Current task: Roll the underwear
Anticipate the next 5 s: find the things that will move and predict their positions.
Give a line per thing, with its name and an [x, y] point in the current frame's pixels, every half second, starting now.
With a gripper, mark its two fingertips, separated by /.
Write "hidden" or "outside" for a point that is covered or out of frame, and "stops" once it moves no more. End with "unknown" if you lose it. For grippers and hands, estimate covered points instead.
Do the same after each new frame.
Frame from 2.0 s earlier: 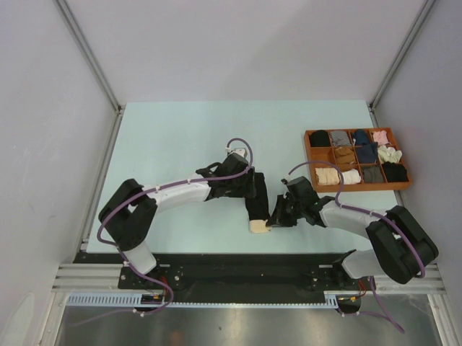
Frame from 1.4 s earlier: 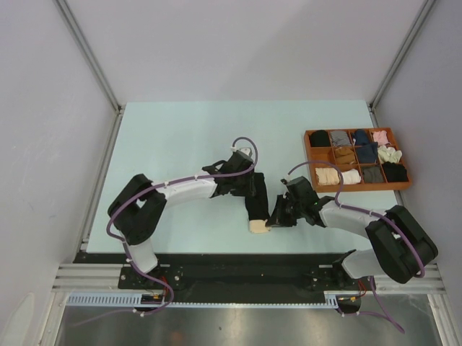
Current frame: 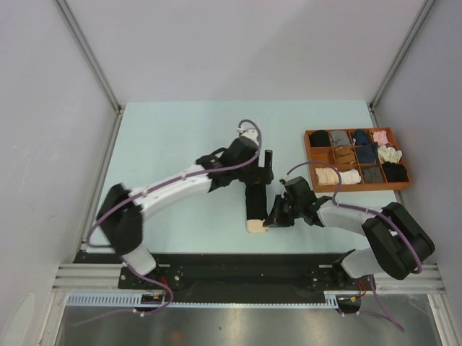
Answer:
black underwear with cream waistband: [256, 203] [253, 203] [252, 203] [252, 203] [250, 210] [247, 216] stops
robot's left gripper: [249, 174]/[272, 177] [228, 227]/[243, 226] [242, 228]/[251, 226] [249, 228]/[249, 228] [240, 239]/[240, 239] [238, 243]/[238, 243] [237, 240]/[237, 240] [238, 239]/[238, 239] [219, 228]/[235, 220] [207, 215]/[221, 211] [217, 215]/[230, 217]
robot's right gripper: [265, 225]/[265, 225] [262, 226]/[262, 226] [261, 227]/[261, 227] [260, 226]/[262, 226] [247, 235]/[258, 226] [233, 251]/[242, 237] [230, 251]/[240, 239] [243, 242]/[243, 242] [239, 240]/[239, 240] [241, 230]/[241, 230] [242, 225]/[242, 225]

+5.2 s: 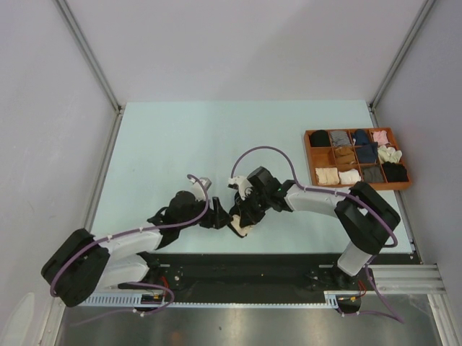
black underwear with cream waistband: [246, 213] [246, 212] [247, 210] [248, 208] [248, 204] [248, 203] [248, 203] [246, 210] [244, 214] [244, 212] [246, 208]
robot's left gripper: [220, 215]/[232, 218] [224, 215]/[234, 218] [236, 215]/[236, 215] [238, 213]/[238, 213] [239, 214]/[239, 214] [238, 214]/[238, 214] [238, 214]/[238, 214] [222, 214]/[238, 212] [209, 216]/[225, 216] [222, 216]/[236, 222] [228, 210]/[241, 216]
robot's right gripper: [241, 225]/[241, 225] [239, 223]/[239, 223] [237, 220]/[243, 214] [231, 209]/[239, 197] [233, 232]/[240, 220] [237, 230]/[243, 219] [242, 221]/[243, 220] [241, 228]/[241, 228] [241, 228]/[241, 228] [242, 221]/[242, 221] [246, 213]/[246, 213]

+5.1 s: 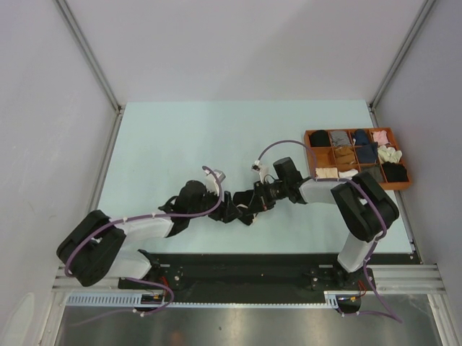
black underwear with cream waistband: [247, 207] [248, 205] [252, 202] [252, 201] [252, 201] [253, 202] [254, 202] [258, 200] [260, 200] stops
robot's left gripper: [230, 208]/[242, 213] [236, 205]/[243, 209] [245, 202]/[245, 202] [248, 201]/[248, 201] [248, 201]/[248, 201] [242, 200]/[249, 199] [231, 192]/[243, 192] [239, 199]/[250, 201] [249, 196]/[252, 196] [254, 193]/[255, 193] [258, 193]/[258, 193]
robot's right gripper: [246, 212]/[246, 212] [248, 210]/[248, 210] [248, 204]/[254, 202] [245, 206]/[255, 200] [242, 215]/[254, 205] [250, 209]/[250, 209] [251, 209]/[251, 209] [258, 202]/[258, 202] [258, 202]/[258, 202] [261, 192]/[271, 193] [268, 192]/[279, 194]

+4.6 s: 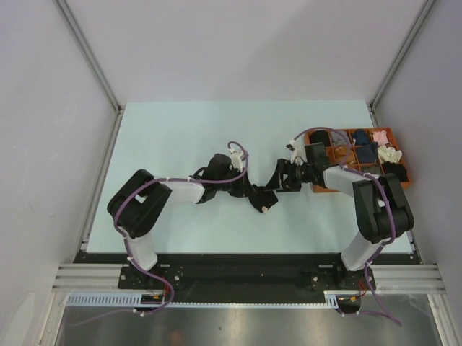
black underwear with cream waistband: [263, 199] [264, 199] [264, 199] [263, 199] [275, 182] [301, 163] [323, 154] [325, 150] [324, 149] [322, 148] [323, 153]
robot's left gripper: [255, 193]/[256, 193] [258, 193]/[259, 193] [259, 193]/[259, 193] [259, 193]/[260, 193] [243, 180]/[261, 184] [212, 163]/[232, 165] [201, 159]/[223, 164] stops
robot's right gripper: [265, 189]/[276, 190] [267, 193]/[278, 196] [263, 195]/[272, 197] [264, 199]/[264, 199] [274, 187]/[274, 187] [315, 158]/[315, 158] [326, 156]/[326, 156] [328, 151]/[328, 151] [327, 151]/[327, 151] [324, 149]/[324, 149] [325, 155]/[325, 155]

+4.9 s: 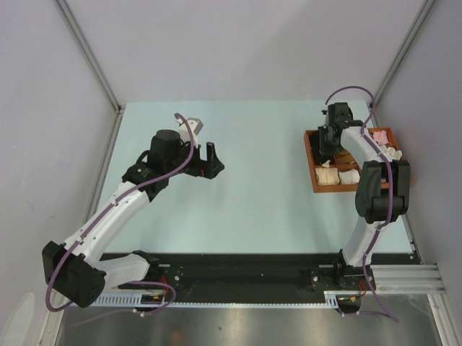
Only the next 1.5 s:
robot's left gripper: [202, 160]/[223, 166] [201, 160]/[223, 165] [194, 157]/[216, 161] [170, 149]/[193, 149]
robot's right gripper: [325, 154]/[325, 154] [322, 159]/[322, 159] [318, 159]/[324, 159] [310, 144]/[332, 144]

